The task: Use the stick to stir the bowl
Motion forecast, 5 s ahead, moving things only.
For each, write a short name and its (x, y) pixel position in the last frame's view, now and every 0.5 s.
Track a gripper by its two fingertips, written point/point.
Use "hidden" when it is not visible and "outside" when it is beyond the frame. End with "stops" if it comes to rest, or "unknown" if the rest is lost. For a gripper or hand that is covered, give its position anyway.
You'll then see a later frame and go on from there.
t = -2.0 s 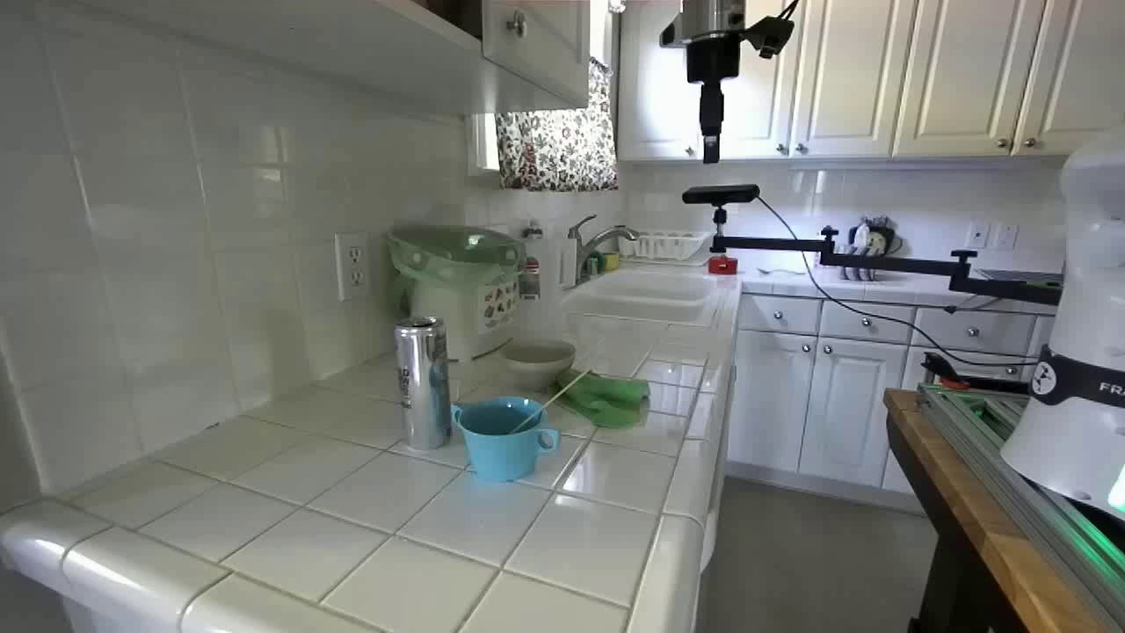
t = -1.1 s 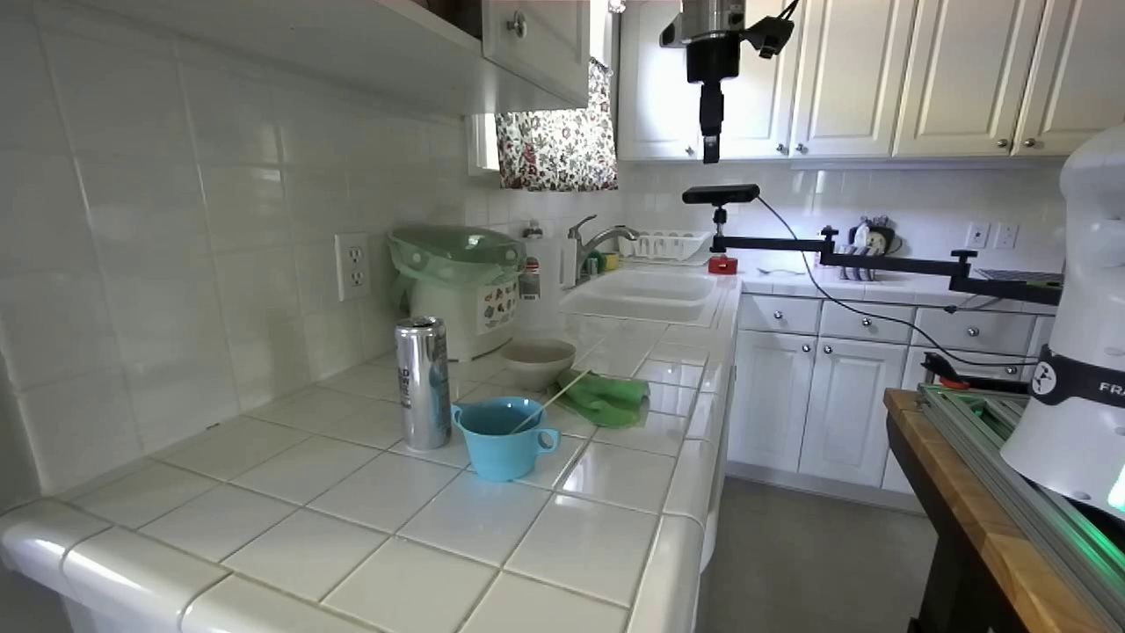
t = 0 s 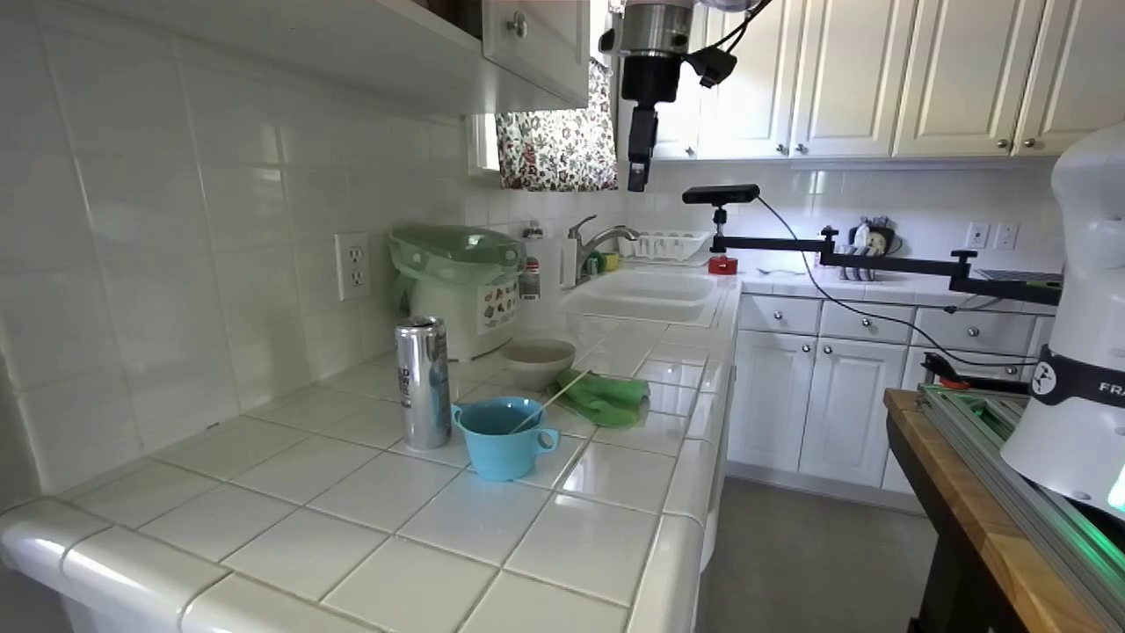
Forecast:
gripper: (639, 183)/(636, 191) (621, 198)/(611, 211) (625, 197)/(609, 209) (620, 197)/(601, 208) (606, 232)/(566, 232) (632, 284)/(580, 277) (626, 322)/(568, 309) (595, 338)/(533, 318) (603, 357)/(539, 340) (616, 367)/(553, 352) (619, 372)/(558, 360)

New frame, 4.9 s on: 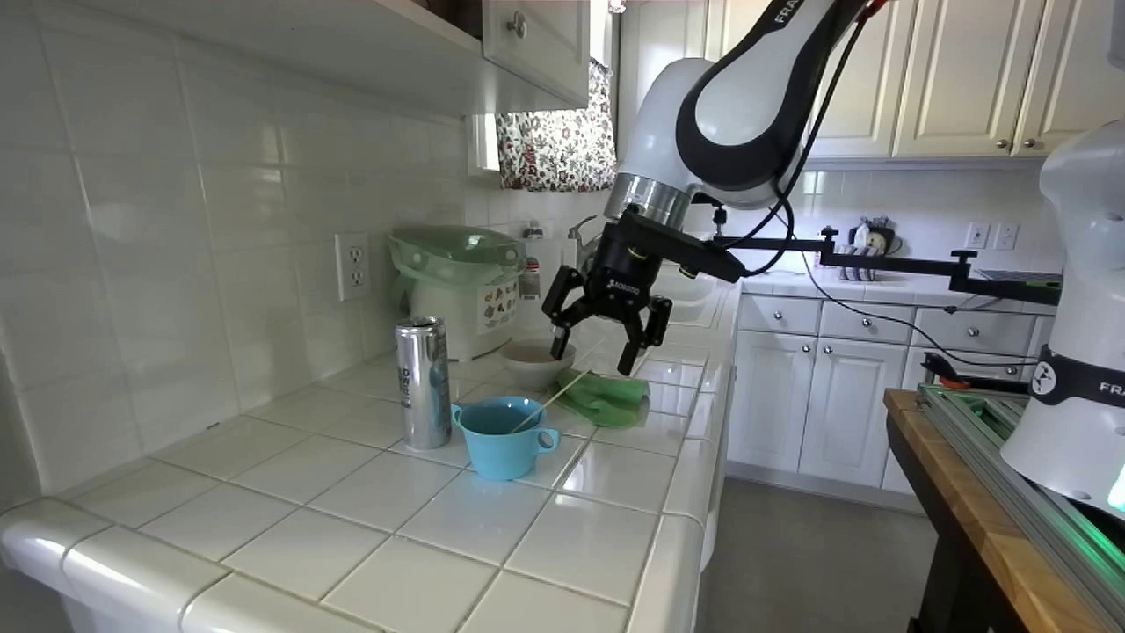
gripper: (620, 373)/(558, 360) (602, 367)/(542, 354) (584, 367)/(523, 353) (581, 386)/(515, 373) (588, 390)/(522, 377) (598, 405)/(529, 390) (605, 397)/(538, 379) (598, 385)/(529, 363) stops

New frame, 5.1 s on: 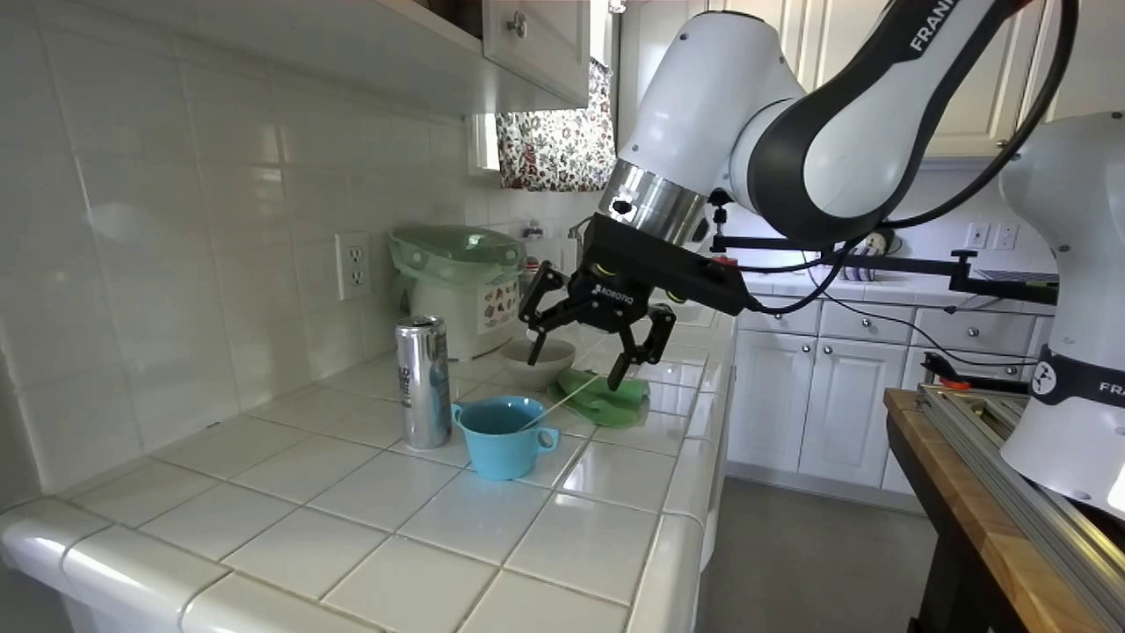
thin wooden stick: (552, 408) (552, 408) (552, 408) (552, 408) (550, 409) (545, 414) (538, 417) (522, 398) (507, 337) (540, 289) (597, 283)
gripper: (607, 384)/(533, 361) (616, 383)/(543, 362) (617, 376)/(547, 358) (619, 381)/(548, 363) (616, 388)/(552, 373) (593, 392)/(570, 387) (573, 385)/(572, 385) (550, 357)/(549, 357) (527, 288)/(525, 287) (558, 217)/(556, 217) (614, 219)/(613, 219)

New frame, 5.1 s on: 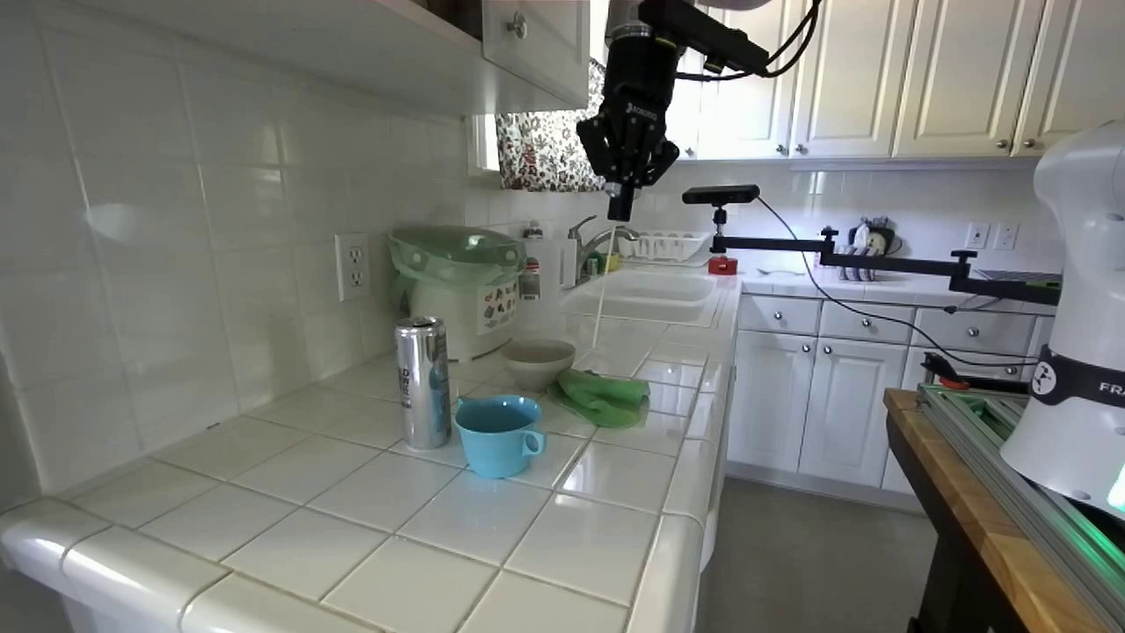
thin wooden stick: (605, 285) (612, 269) (592, 264) (562, 266) (545, 281) (554, 306) (552, 323) (545, 331) (557, 336) (561, 330) (545, 324)
gripper: (619, 221)/(617, 221) (627, 212)/(626, 212) (613, 207)/(612, 207) (574, 216)/(573, 216) (554, 231)/(553, 231) (569, 263)/(568, 263) (568, 280)/(567, 280) (560, 293)/(558, 293) (574, 298)/(572, 298) (579, 291)/(578, 291) (559, 280)/(558, 280)

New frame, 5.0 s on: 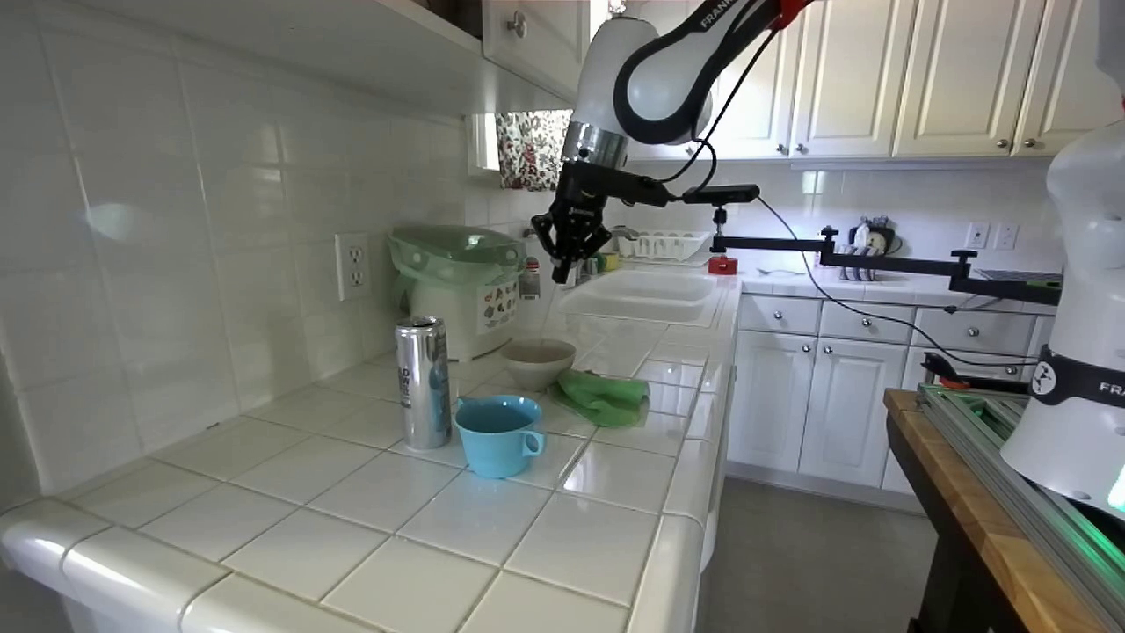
thin wooden stick: (545, 324) (551, 330) (557, 337) (560, 338) (561, 336) (562, 334) (568, 339) (574, 344) (582, 343) (560, 328) (543, 326)
gripper: (559, 280)/(558, 280) (544, 296)/(543, 296) (560, 300)/(558, 300) (592, 311)/(591, 311) (600, 306)/(598, 306) (582, 296)/(581, 296) (576, 303)/(575, 303) (587, 310)/(586, 310) (595, 307)/(594, 307) (581, 290)/(580, 290) (558, 285)/(556, 285)

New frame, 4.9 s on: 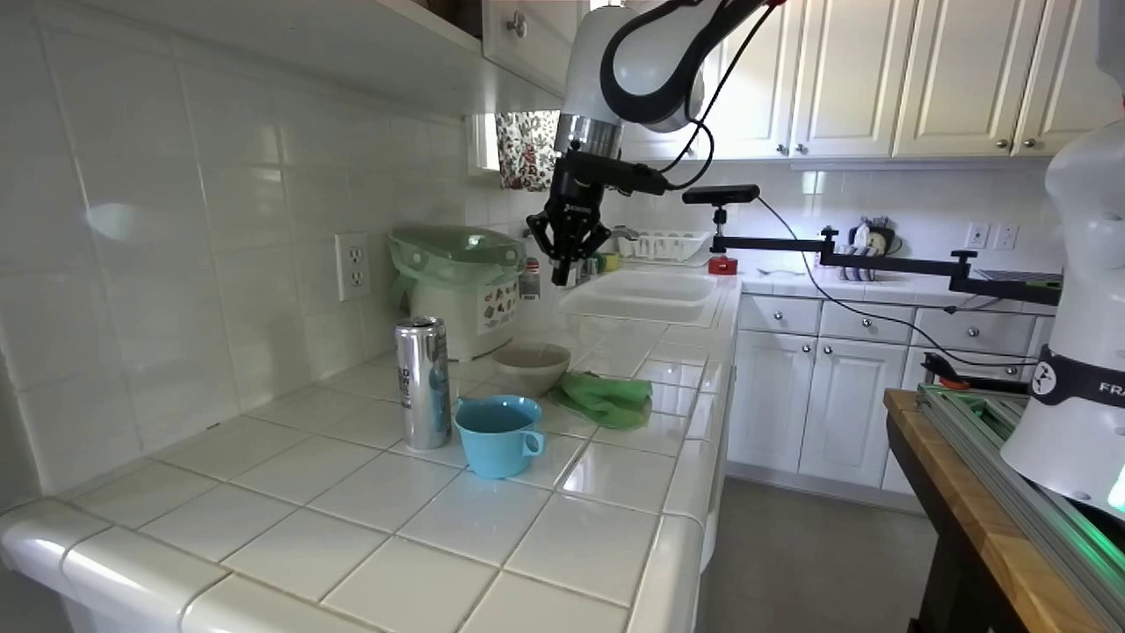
thin wooden stick: (543, 325) (542, 329) (544, 330) (551, 330) (559, 329) (555, 330) (550, 335) (564, 339) (548, 331) (534, 328) (533, 334)
gripper: (559, 283)/(558, 283) (550, 294)/(549, 294) (558, 303)/(557, 303) (571, 307)/(570, 307) (581, 296)/(580, 296) (570, 294)/(568, 294) (563, 303)/(562, 303) (581, 306)/(580, 306) (567, 292)/(565, 292) (533, 300)/(532, 300) (516, 305)/(515, 305)

